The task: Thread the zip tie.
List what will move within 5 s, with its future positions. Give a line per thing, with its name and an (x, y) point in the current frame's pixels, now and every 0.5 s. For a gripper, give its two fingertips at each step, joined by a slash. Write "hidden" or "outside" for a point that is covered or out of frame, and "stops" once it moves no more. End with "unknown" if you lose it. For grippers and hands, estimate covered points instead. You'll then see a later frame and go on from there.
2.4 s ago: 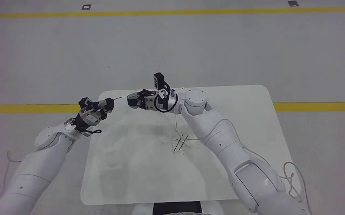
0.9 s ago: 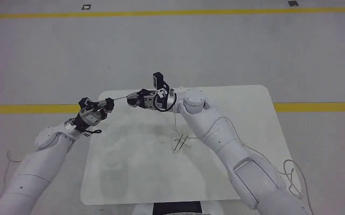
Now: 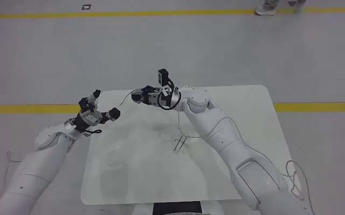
black zip tie: (127, 96) (122, 101) (118, 103) (116, 108) (116, 111) (116, 113) (116, 113) (116, 114) (114, 114) (107, 113) (106, 112)
robot's left gripper: (120, 113)/(98, 91) (123, 118)/(96, 97) (126, 119)/(100, 98) (128, 119)/(102, 97) (126, 114)/(114, 103) (125, 111)/(121, 108) (124, 110)/(123, 108) (125, 110)/(124, 109) (123, 110)/(123, 110) (114, 109)/(114, 108) (112, 109)/(112, 109)
robot's right gripper: (131, 93)/(131, 93) (129, 95)/(129, 96) (125, 97)/(125, 97) (123, 104)/(123, 104) (125, 108)/(125, 109) (125, 110)/(125, 110) (125, 111)/(125, 111) (124, 111)/(124, 111) (125, 110)/(125, 110) (142, 88)/(144, 110) (145, 104)/(164, 116)

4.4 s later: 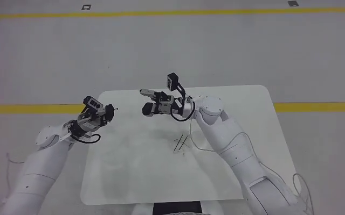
robot's right gripper: (141, 90)/(143, 110) (142, 96)/(155, 113) (159, 121)/(182, 124) (159, 121)/(182, 124) (166, 133)/(190, 119) (166, 132)/(190, 120) (166, 133)/(190, 121) (170, 146)/(188, 126) (171, 148)/(188, 127) (172, 149)/(189, 127) (178, 142)/(182, 136)

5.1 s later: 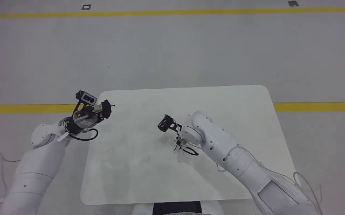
black zip tie: (103, 109) (103, 109) (103, 109) (103, 109) (103, 109) (103, 109) (113, 111) (124, 115) (133, 111) (137, 110) (137, 110)
black zip tie: (183, 142) (183, 142) (182, 142) (182, 142) (178, 135) (174, 128) (166, 114) (157, 97) (155, 92) stops
robot's left gripper: (111, 105)/(111, 105) (111, 105)/(111, 105) (111, 105)/(111, 105) (111, 105)/(111, 105) (111, 105)/(111, 105) (111, 105)/(111, 105) (122, 110)/(122, 110) (131, 111)/(131, 111) (140, 106)/(140, 106) (144, 106)/(144, 105) (144, 106)/(144, 105)
robot's right gripper: (179, 142)/(181, 138) (179, 143)/(182, 140) (181, 143)/(182, 141) (180, 141)/(180, 141) (175, 134)/(175, 133) (171, 125)/(172, 125) (164, 95)/(164, 95) (157, 94)/(157, 94) (155, 89)/(155, 89) stops

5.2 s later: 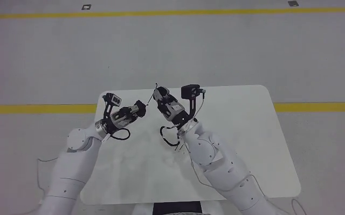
black zip tie: (153, 93) (154, 95) (153, 96) (151, 97) (150, 97) (150, 97) (150, 97) (149, 99) (148, 102) (147, 103) (146, 105)
robot's right gripper: (154, 90)/(154, 90) (155, 92)/(155, 92) (153, 92)/(154, 92) (151, 93)/(151, 93) (151, 93)/(151, 93) (151, 93)/(151, 93) (151, 94)/(151, 94) (149, 96)/(150, 96) (149, 98)/(149, 98) (148, 99)/(148, 99) (146, 101)/(146, 101)

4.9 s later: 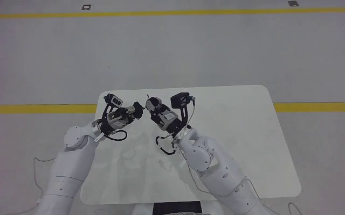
black zip tie: (135, 112) (135, 111) (134, 110) (132, 107) stops
black zip tie: (146, 105) (146, 103) (144, 100) (142, 95) (139, 93) (138, 92) stops
robot's left gripper: (142, 107)/(142, 107) (142, 107)/(142, 107) (142, 106)/(142, 106) (136, 100)/(135, 100) stops
robot's right gripper: (146, 101)/(146, 101) (145, 99)/(152, 96) (152, 109)/(179, 92) (150, 113)/(179, 91) (149, 113)/(179, 89) (146, 113)/(176, 88) (139, 115)/(166, 90) (142, 105)/(149, 98) (139, 109)/(147, 101) (136, 108)/(144, 100) (139, 103)/(141, 101)

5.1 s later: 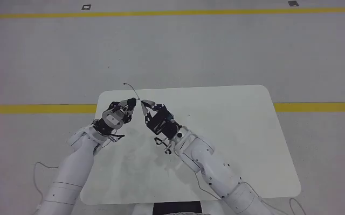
black zip tie: (135, 92) (137, 97) (140, 98) (142, 99) (144, 100) (147, 100) (149, 101) (150, 101) (145, 103) (138, 106) (133, 108)
robot's right gripper: (140, 102)/(140, 101) (145, 102)/(145, 101) (149, 101)/(149, 101) (152, 102)/(152, 102) (155, 103)/(155, 102) (157, 103)/(157, 103) (157, 103)/(158, 103) (159, 103)/(159, 103) (157, 108)/(172, 96) (157, 117)/(186, 96) (169, 110)/(200, 92)

